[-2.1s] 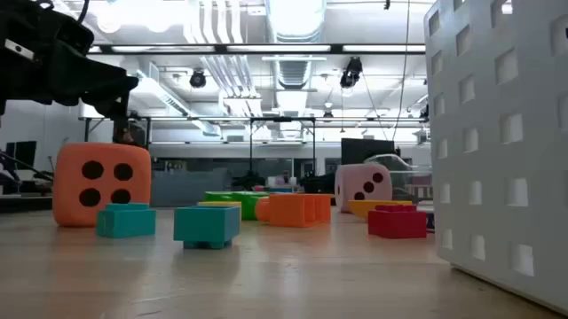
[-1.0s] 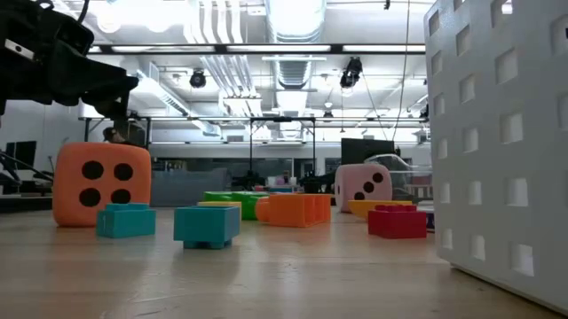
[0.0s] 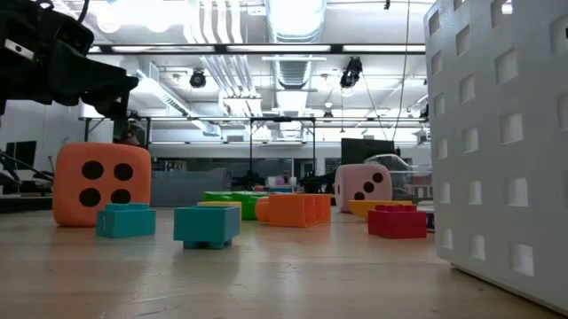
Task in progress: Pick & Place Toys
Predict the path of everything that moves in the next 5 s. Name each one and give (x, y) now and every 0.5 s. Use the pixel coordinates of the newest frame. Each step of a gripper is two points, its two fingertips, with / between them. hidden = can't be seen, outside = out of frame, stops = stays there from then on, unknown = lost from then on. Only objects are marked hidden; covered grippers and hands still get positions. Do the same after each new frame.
robot's left gripper: (137, 84)/(125, 77) (137, 84)/(125, 77) (137, 85)/(125, 76) (138, 85)/(127, 77) (143, 72)/(133, 65) (143, 73)/(133, 64) (148, 85)/(140, 77) (154, 97)/(150, 89) (157, 104)/(152, 89) stops
robot's right gripper: (438, 120)/(429, 123) (437, 124)/(428, 127) (437, 139)/(428, 140) (437, 145)/(428, 146) (433, 148)/(426, 143) (431, 145)/(425, 139) (440, 127)/(425, 130) (438, 110)/(424, 125) (397, 127)/(391, 139) (349, 134)/(346, 136) (352, 157)/(346, 157)

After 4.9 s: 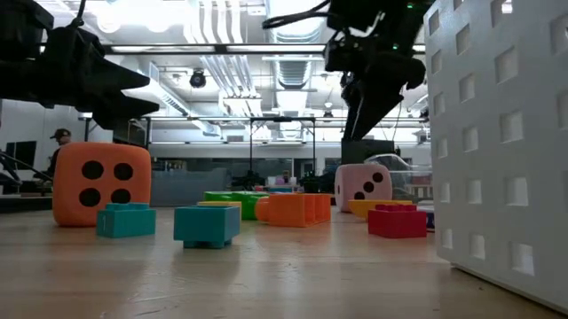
robot's right gripper: (354, 155)/(348, 155) (305, 73)/(292, 92) (285, 5)/(271, 33) outside/(273, 30) (279, 13)/(268, 48) (282, 30)/(273, 55) (278, 35)/(273, 55) (276, 45)/(276, 65) (304, 83)/(301, 99) (333, 102)/(323, 114) (359, 137)/(347, 139)

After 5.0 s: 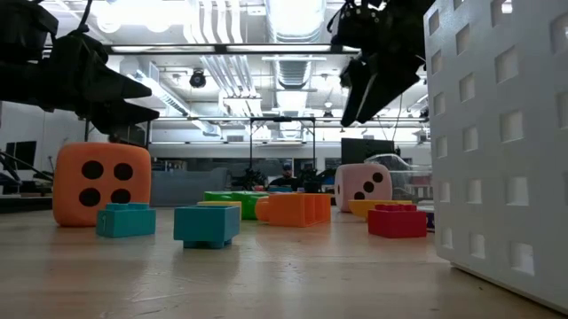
pink foam die: (363, 188) (363, 188) (363, 188) (362, 188) (361, 183) (357, 156) (332, 110) (342, 105) (380, 152) (402, 180) (402, 180)
robot's right gripper: (359, 137)/(347, 139) (378, 172)/(366, 167) (371, 179)/(364, 170) (369, 195)/(365, 187) (371, 193)/(371, 192) (369, 146)/(369, 146) (344, 101)/(344, 101) (361, 80)/(361, 80) (380, 102)/(380, 102) (395, 132)/(396, 133) (414, 167)/(403, 157)

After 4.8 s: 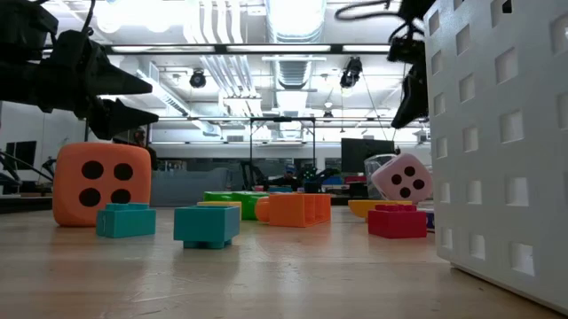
pink foam die: (402, 180) (403, 181) (405, 182) (409, 172) (386, 114) (356, 73) (379, 99) (402, 139) (411, 168) (408, 180) (405, 181)
robot's right gripper: (398, 144)/(395, 141) (410, 186)/(399, 170) (410, 185)/(407, 180) (419, 172)/(417, 170) (397, 104)/(397, 104) (379, 68)/(379, 69) (398, 106)/(399, 106) (415, 134)/(415, 133) (409, 154)/(409, 154) (400, 132)/(404, 131) (373, 90)/(383, 99)

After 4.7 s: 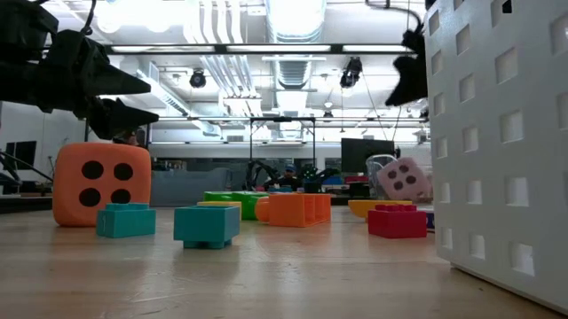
pink foam die: (404, 181) (406, 181) (409, 181) (410, 182) (413, 185) stops
orange foam die: (102, 184) (102, 184) (102, 184) (102, 184) (102, 184) (109, 178) (37, 183) (27, 183) (27, 183) (39, 178) (70, 173)
robot's left gripper: (158, 119)/(151, 92) (159, 112)/(148, 77) (160, 78)/(133, 31) (183, 104)/(153, 69) (163, 119)/(135, 105) (139, 164)/(108, 173) (114, 215)/(91, 230) (129, 180)/(121, 181) (89, 99)/(56, 73) (39, 148)/(15, 144) (171, 128)/(162, 128)
robot's right gripper: (386, 114)/(393, 115) (365, 68)/(371, 83) (365, 50)/(363, 64) (379, 59)/(373, 69) (417, 57)/(402, 66) (434, 77)/(417, 81) stops

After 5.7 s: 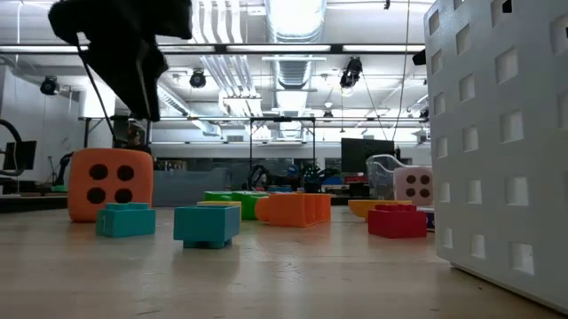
orange foam die: (111, 184) (111, 184) (111, 184) (112, 182) (113, 179) (116, 175) (133, 183) stops
robot's left gripper: (159, 122)/(147, 120) (132, 143)/(124, 142) (131, 143)/(121, 144) (123, 167)/(115, 175) (124, 170)/(116, 176) (133, 151)/(128, 153) (153, 137)/(152, 137) (154, 127)/(146, 120) (152, 129)/(146, 118) (147, 131)/(149, 115) (143, 136)/(141, 119)
robot's right gripper: (432, 76)/(417, 79) (432, 76)/(417, 79) (432, 76)/(417, 79) (434, 76)/(417, 80) (434, 76)/(417, 80) (434, 77)/(418, 81) (437, 91)/(421, 93) stops

